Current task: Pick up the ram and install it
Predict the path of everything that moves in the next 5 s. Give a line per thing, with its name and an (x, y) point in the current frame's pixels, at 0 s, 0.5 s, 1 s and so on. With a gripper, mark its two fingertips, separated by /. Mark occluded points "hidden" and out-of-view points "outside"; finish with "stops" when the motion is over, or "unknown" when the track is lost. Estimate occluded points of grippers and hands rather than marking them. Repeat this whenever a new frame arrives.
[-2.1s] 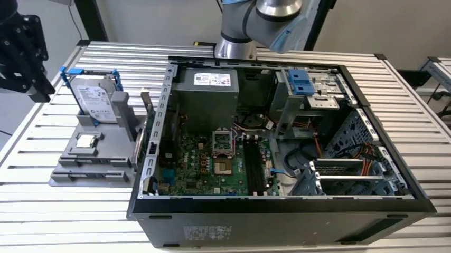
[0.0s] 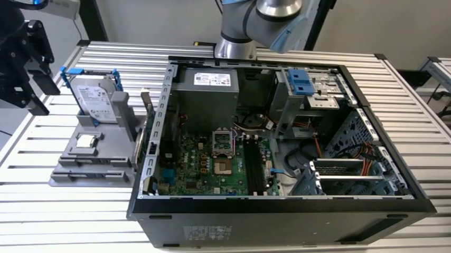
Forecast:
gripper: (54, 77)/(31, 119) (57, 81)/(34, 123) (59, 85)/(37, 127) (60, 90)/(38, 131) (62, 94)/(40, 135) (63, 97)/(42, 138) (65, 100)/(44, 141) (66, 104)/(45, 146) (67, 108)/(47, 149) (70, 111)/(49, 152) (75, 114)/(54, 155)

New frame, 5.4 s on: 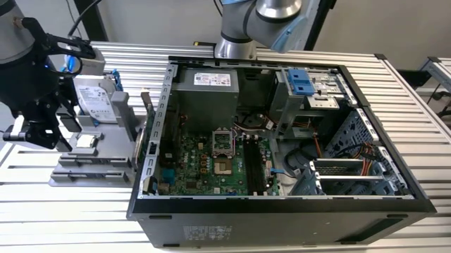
gripper: (76, 116)/(56, 157) (78, 118)/(59, 158) (80, 120)/(60, 159) (81, 122)/(62, 162) (82, 125)/(63, 164) (82, 127)/(63, 166) (83, 128)/(64, 168) (84, 130)/(66, 170) (84, 133)/(67, 172) (85, 136)/(67, 176) (85, 139)/(68, 178)

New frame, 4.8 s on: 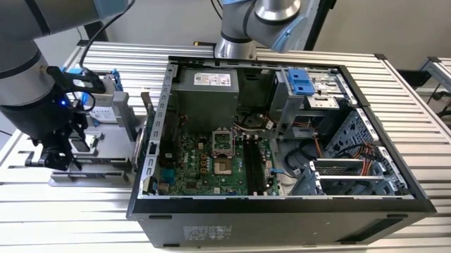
gripper: (85, 138)/(67, 177) (86, 140)/(69, 179) (87, 142)/(70, 181) (87, 144)/(71, 182) (88, 145)/(72, 184) (89, 147)/(73, 186) (90, 149)/(74, 188) (91, 151)/(76, 189) (92, 153)/(77, 191) stops

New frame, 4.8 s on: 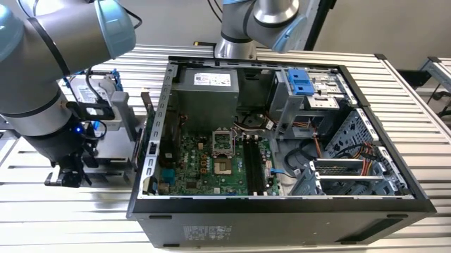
gripper: (93, 155)/(79, 193) (93, 155)/(79, 193) (93, 155)/(79, 193) (89, 176)/(89, 176) (89, 176)/(89, 176) (89, 176)/(89, 176) (89, 176)/(89, 176) (89, 176)/(89, 176) (88, 175)/(88, 175) (86, 172)/(86, 172) (84, 169)/(84, 169)

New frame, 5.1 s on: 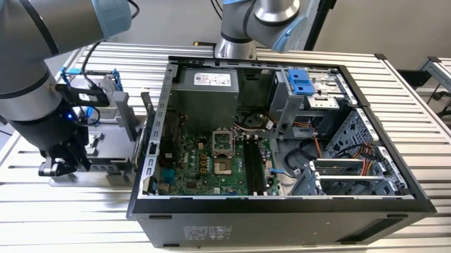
black RAM stick: (84, 168) (82, 165) (80, 162) (78, 160) (76, 157) (73, 155) (71, 151) (69, 148) (68, 146) (66, 142) (62, 136)
gripper: (83, 169)/(83, 169) (81, 166)/(81, 166) (80, 163)/(80, 163) (78, 161)/(78, 161) (76, 158)/(76, 158) (74, 155)/(74, 155) (71, 151)/(71, 151) (68, 147)/(68, 147) (69, 145)/(69, 145) (67, 142)/(67, 142) (63, 136)/(63, 136)

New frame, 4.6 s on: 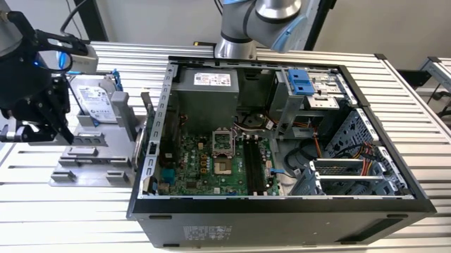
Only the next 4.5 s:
black RAM stick: (66, 141) (62, 135) (58, 130) (55, 126) (51, 122) (48, 119) (45, 116) (41, 113) (38, 110) (35, 108)
gripper: (66, 141)/(66, 141) (62, 135)/(62, 135) (58, 129)/(58, 129) (55, 125)/(55, 125) (53, 122)/(53, 122) (49, 118)/(49, 118) (45, 115)/(45, 115) (41, 112)/(41, 112) (37, 107)/(37, 107) (36, 106)/(36, 106)

